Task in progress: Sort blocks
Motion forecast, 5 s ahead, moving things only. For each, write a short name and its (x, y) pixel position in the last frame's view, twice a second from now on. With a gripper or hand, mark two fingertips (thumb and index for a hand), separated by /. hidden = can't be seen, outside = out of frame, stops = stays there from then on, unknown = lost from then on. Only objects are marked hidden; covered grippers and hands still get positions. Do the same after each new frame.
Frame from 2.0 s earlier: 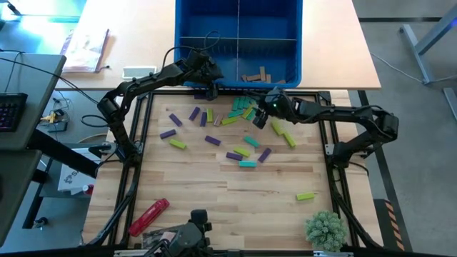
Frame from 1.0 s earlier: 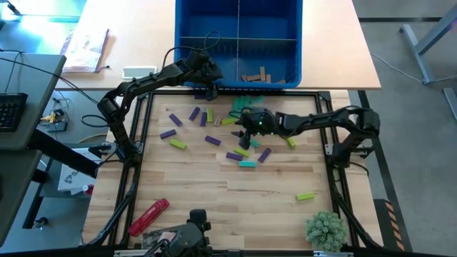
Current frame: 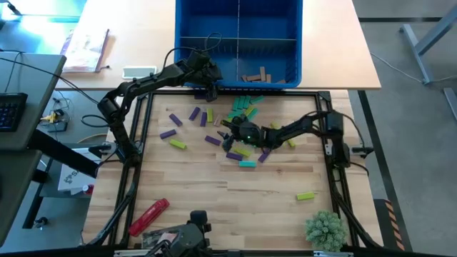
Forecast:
brown block: (218, 120) (218, 120) (218, 120) (218, 120) (218, 120) hidden hidden hidden hidden (234, 149) (234, 149)
hand on the left: (171, 242)/(177, 233) (171, 242)/(177, 233) (173, 243)/(180, 233) (173, 243)/(180, 233) (173, 243)/(179, 233) (173, 243)/(180, 233) (173, 243)/(180, 233) (175, 242)/(186, 228) (176, 242)/(188, 226) stops
robot's right gripper: (217, 130)/(222, 124) (214, 126)/(219, 120) (216, 126)/(221, 120) (234, 142)/(237, 134) (233, 136)/(240, 130) (213, 127)/(219, 121) (213, 123)/(219, 117) (228, 148)/(233, 141) (232, 150)/(237, 143) (233, 153)/(232, 145) (235, 156)/(233, 149)

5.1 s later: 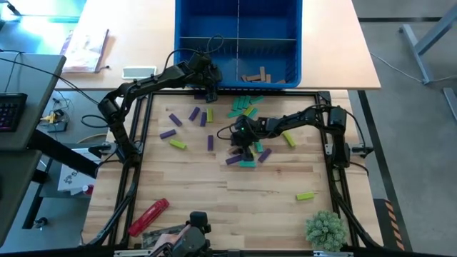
brown block: (234, 149) (234, 148) (239, 126) (245, 89) (254, 71) (257, 68) (253, 75) (255, 73) (260, 75) (270, 62) (282, 34)
hand on the left: (176, 242)/(189, 226) (176, 242)/(189, 226) (176, 242)/(189, 226) (176, 243)/(190, 226) (177, 244)/(190, 228) (179, 247)/(190, 231) stops
robot's right gripper: (234, 155)/(233, 149) (233, 152)/(232, 148) (234, 135)/(234, 131) (240, 91)/(242, 87) (262, 64)/(265, 61) (252, 71)/(255, 68) (250, 76)/(252, 73) (252, 72)/(254, 69) (260, 76)/(263, 73) (266, 67)/(269, 65) (276, 33)/(279, 31)

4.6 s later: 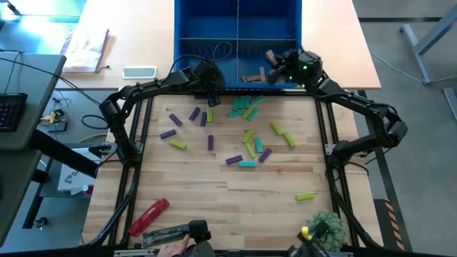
brown block: (272, 58) (284, 28) (276, 43) (263, 69) (261, 79) stops
robot's right gripper: (268, 59)/(271, 56) (279, 26)/(283, 23) (267, 48)/(271, 46) (267, 55)/(275, 51) (266, 54)/(274, 46) (248, 104)/(253, 93) (245, 119)/(248, 108) (244, 115)/(248, 104) (239, 137)/(241, 127) (243, 150)/(245, 140) (248, 151)/(251, 143)

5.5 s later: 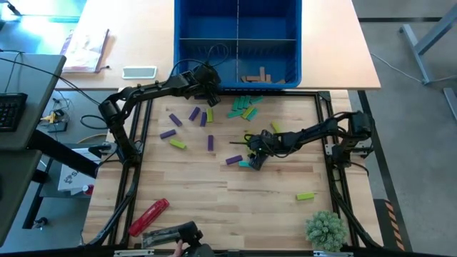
lime green block: (251, 150) (251, 145) (241, 98) (233, 74) (226, 62) (226, 66) hidden hidden hidden hidden hidden
hand on the right: outside outside outside outside (238, 245)/(252, 236) (237, 246)/(251, 237) (243, 246)/(255, 236) (253, 245)/(265, 232) (264, 244)/(274, 228) (275, 243)/(283, 230) (283, 243)/(290, 234)
robot's right gripper: (250, 156)/(253, 148) (250, 149)/(251, 146) (237, 102)/(238, 98) (232, 60)/(234, 57) (221, 64)/(224, 61) (221, 69)/(224, 65) (221, 70)/(223, 67) (223, 72)/(226, 66) (231, 73)/(235, 64) (255, 93)/(257, 82) (258, 92)/(259, 86)

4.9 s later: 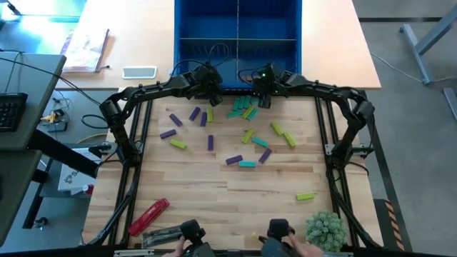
lime green block: (210, 115) (210, 115) (210, 115) hidden hidden (220, 126) (218, 127) (218, 128) (219, 129) (219, 130) hidden
robot's left gripper: (215, 82)/(219, 89) (218, 82)/(221, 90) (215, 112)/(217, 120) (214, 112)/(220, 117) (210, 115)/(216, 119) (218, 123)/(222, 128) (227, 123)/(229, 129) (224, 122)/(224, 129) (220, 131)/(220, 137) (219, 133)/(219, 135) (225, 118)/(225, 121)

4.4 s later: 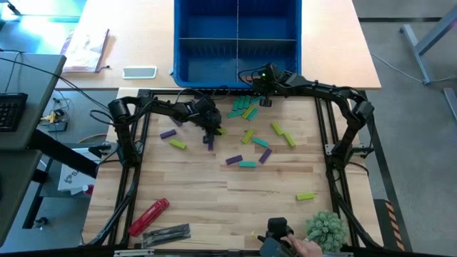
lime green block: (178, 143) (178, 143) (178, 143) (178, 143) (178, 143) (178, 143) hidden (207, 128) (213, 76) (214, 69) hidden
hand on the left: outside outside outside (157, 246)/(165, 235) outside outside outside outside (168, 253)/(177, 243) (181, 250)/(193, 239) (180, 253)/(193, 248)
robot's left gripper: (219, 133)/(219, 135) (224, 126)/(223, 129) (211, 66)/(212, 68) (209, 73)/(213, 84) (192, 124)/(192, 135) (182, 140)/(180, 150) (180, 144)/(178, 148) (212, 127)/(212, 130) (215, 74)/(216, 76) (214, 61)/(219, 66) (221, 59)/(226, 67)

